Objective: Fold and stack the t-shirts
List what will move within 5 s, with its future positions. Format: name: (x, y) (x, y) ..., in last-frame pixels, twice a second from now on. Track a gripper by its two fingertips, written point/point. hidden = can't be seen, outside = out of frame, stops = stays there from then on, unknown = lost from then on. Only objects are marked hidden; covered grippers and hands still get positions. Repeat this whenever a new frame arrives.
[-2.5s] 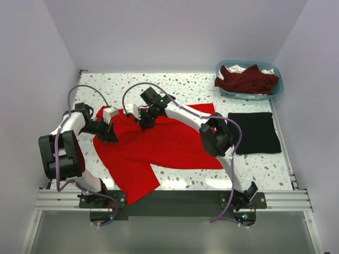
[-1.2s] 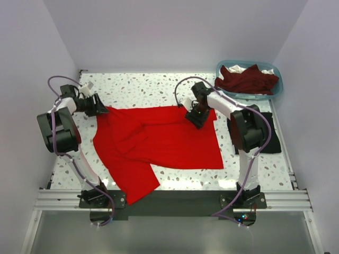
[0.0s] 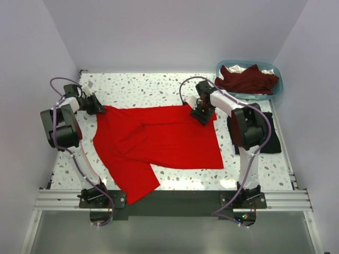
bright red t-shirt: (152, 145) (151, 143) (151, 143) (150, 140) (146, 128) (144, 123) (144, 123) (144, 123) (144, 123) (145, 122) (147, 124)
robot's left gripper: (106, 110)/(106, 110) (101, 104)/(101, 104) (96, 102)/(100, 102) (116, 122)/(119, 123) (112, 103)/(118, 104) (101, 107)/(110, 117) (110, 151)/(113, 162) (107, 157)/(111, 169) (110, 158)/(113, 172) (114, 164)/(114, 166) (111, 155)/(111, 155)
robot's right gripper: (204, 125)/(207, 119) (204, 124)/(207, 117) (199, 114)/(202, 109) (203, 113)/(204, 110) (198, 98)/(201, 92) (200, 115)/(206, 102) (209, 151)/(211, 145) (204, 149)/(206, 142) (205, 149)/(206, 144) (206, 144)/(206, 144) (209, 146)/(209, 146)

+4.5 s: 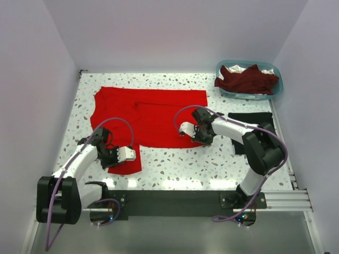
bright red t-shirt: (145, 122) (147, 124) (151, 120) (152, 117) (152, 115) stops
robot's left gripper: (114, 164)/(114, 166) (112, 155)/(112, 155) (108, 128)/(108, 128) (111, 111)/(111, 111) (113, 108)/(113, 108) (114, 104)/(114, 104) (114, 102)/(114, 102) (114, 101)/(114, 101) (112, 100)/(112, 100) (108, 95)/(112, 98) (107, 113)/(112, 115)
robot's right gripper: (206, 144)/(206, 144) (208, 146)/(208, 146) (210, 138)/(210, 138) (209, 131)/(209, 131) (209, 126)/(209, 126) (208, 124)/(208, 124) (207, 122)/(207, 122) (208, 121)/(208, 121) (207, 118)/(207, 118) (205, 122)/(209, 112) (205, 121)/(207, 118)

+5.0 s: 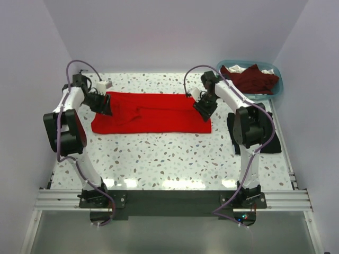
bright red t-shirt: (152, 113) (152, 113) (152, 113) (152, 113) (152, 113) (152, 113) (152, 113) (155, 117) (157, 118) (158, 122) (162, 136)
robot's left gripper: (107, 113)/(112, 115) (117, 123)/(123, 123) (117, 123)/(123, 124) (119, 124)/(121, 124) (130, 106)/(130, 106) (139, 98)/(144, 101) (121, 116)/(126, 118) (112, 125)/(117, 126) (119, 87)/(127, 90) (127, 96)/(134, 98) (129, 105)/(136, 107)
robot's right gripper: (205, 121)/(207, 118) (205, 126)/(206, 123) (205, 126)/(207, 123) (206, 127)/(207, 125) (206, 127)/(207, 126) (206, 128)/(207, 127) (201, 127)/(202, 126) (201, 145)/(202, 143) (192, 131)/(192, 130) (200, 139)/(200, 139) (187, 171)/(187, 170)

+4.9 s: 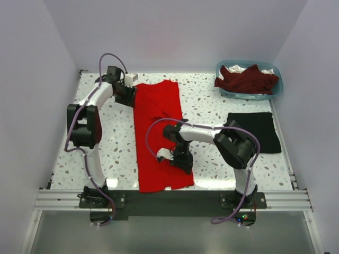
bright red t-shirt: (162, 136) (162, 136) (162, 131) (166, 120) (166, 120) (166, 120) (166, 120) (166, 120) (166, 124) (165, 117) (165, 110)
robot's left gripper: (128, 105)/(135, 107) (138, 113)/(144, 115) (142, 109)/(146, 110) (144, 99)/(149, 100) (136, 82)/(148, 91) (136, 113)/(142, 132) (145, 161)/(143, 175) (149, 162)/(147, 171) (148, 168)/(148, 169) (149, 153)/(148, 154) (146, 122)/(146, 122)
robot's right gripper: (189, 173)/(189, 172) (179, 117)/(180, 117) (179, 110)/(179, 110) (183, 97)/(183, 97) (182, 86)/(188, 82) (192, 121)/(194, 106) (195, 167)/(191, 159) (192, 164)/(190, 160) (191, 168)/(191, 168) (190, 151)/(190, 151) (186, 124)/(186, 124)

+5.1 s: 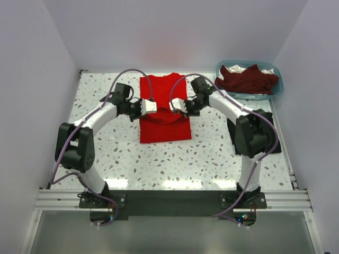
bright red t-shirt: (165, 109) (165, 105) (165, 105) (165, 105) (165, 105) (165, 105) (165, 105) (165, 105) (164, 104) (164, 109) (164, 131)
robot's left gripper: (146, 116)/(146, 116) (146, 105)/(146, 106) (147, 106)/(147, 106) (145, 97)/(147, 103) (140, 106)/(143, 113) (148, 128)/(148, 136) (147, 132)/(147, 135) (147, 132)/(147, 135) (144, 127)/(144, 127) (143, 123)/(143, 123) (140, 137)/(140, 137)
robot's right gripper: (184, 117)/(184, 117) (183, 111)/(183, 111) (184, 109)/(184, 109) (186, 107)/(186, 98) (192, 117)/(192, 112) (187, 133)/(186, 128) (190, 134)/(188, 128) (187, 137)/(186, 132) (185, 130)/(185, 130) (188, 122)/(188, 122) (191, 129)/(191, 129)

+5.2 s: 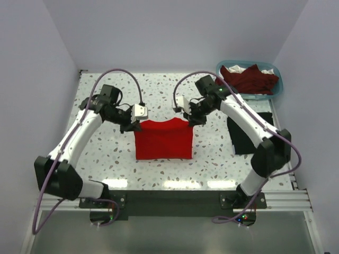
bright red t-shirt: (164, 139) (163, 133) (162, 130) (161, 148) (159, 153) (158, 148) (156, 143) (156, 143) (157, 134) (158, 125) (158, 125)
robot's left gripper: (142, 130)/(142, 130) (144, 112)/(144, 112) (143, 115)/(143, 115) (140, 137)/(140, 138) (138, 134)/(138, 135) (136, 132)/(136, 133) (121, 111)/(128, 117) (152, 148)/(154, 149) (151, 144)/(153, 141) (148, 145)/(149, 144) (140, 145)/(141, 142)
robot's right gripper: (189, 125)/(189, 125) (184, 111)/(184, 111) (182, 112)/(182, 112) (182, 135)/(182, 135) (179, 129)/(179, 129) (177, 127)/(177, 127) (176, 115)/(182, 106) (165, 156)/(168, 153) (171, 148)/(175, 150) (169, 142)/(173, 142) (181, 141)/(184, 143)

